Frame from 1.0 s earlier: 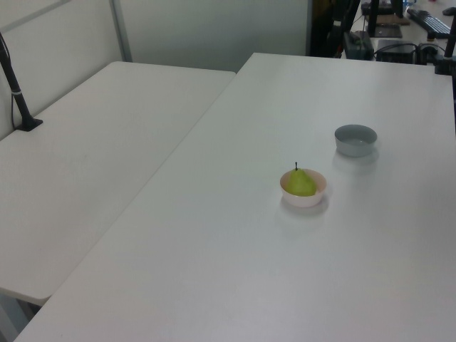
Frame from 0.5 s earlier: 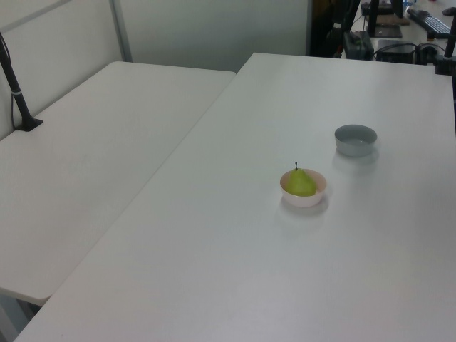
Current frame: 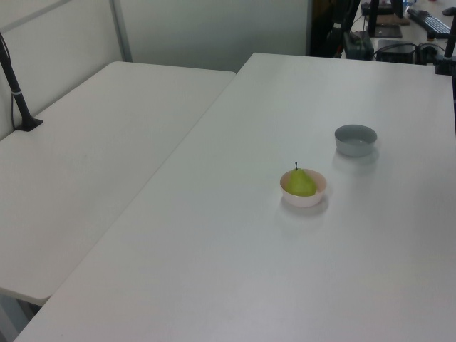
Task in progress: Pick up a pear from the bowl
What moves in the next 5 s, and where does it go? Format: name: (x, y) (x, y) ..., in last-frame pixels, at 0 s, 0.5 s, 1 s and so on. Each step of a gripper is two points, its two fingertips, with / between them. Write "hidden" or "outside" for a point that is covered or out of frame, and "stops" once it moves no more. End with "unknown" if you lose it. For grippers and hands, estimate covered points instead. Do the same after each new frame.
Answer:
green pear: (301, 185) (301, 185) (301, 185) (301, 185) (301, 185) (301, 185) (300, 185) (299, 183) (299, 159) (308, 115) (319, 68)
gripper: (341, 28)/(335, 38) (338, 39)/(344, 49) (332, 75)/(346, 86) (321, 122)/(331, 137) (307, 152)/(316, 170) (302, 166)/(310, 184) (301, 177)/(306, 188) (300, 176)/(306, 187) (299, 156)/(304, 167) (312, 111)/(316, 121) (324, 60)/(325, 68)

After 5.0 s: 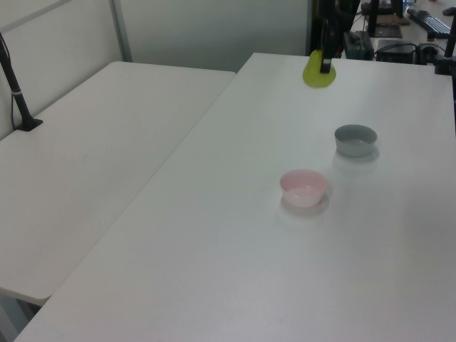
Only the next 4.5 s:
green pear: (319, 70) (322, 46) (328, 51) (329, 77) (328, 102) (330, 110) stops
gripper: (324, 64)/(324, 72) (328, 43)/(326, 50) (332, 47)/(332, 55) (333, 72)/(333, 80) (333, 97)/(332, 105) (334, 105)/(333, 113) (334, 91)/(329, 105) (342, 64)/(332, 75) (360, 34)/(345, 43) (354, 27)/(345, 37)

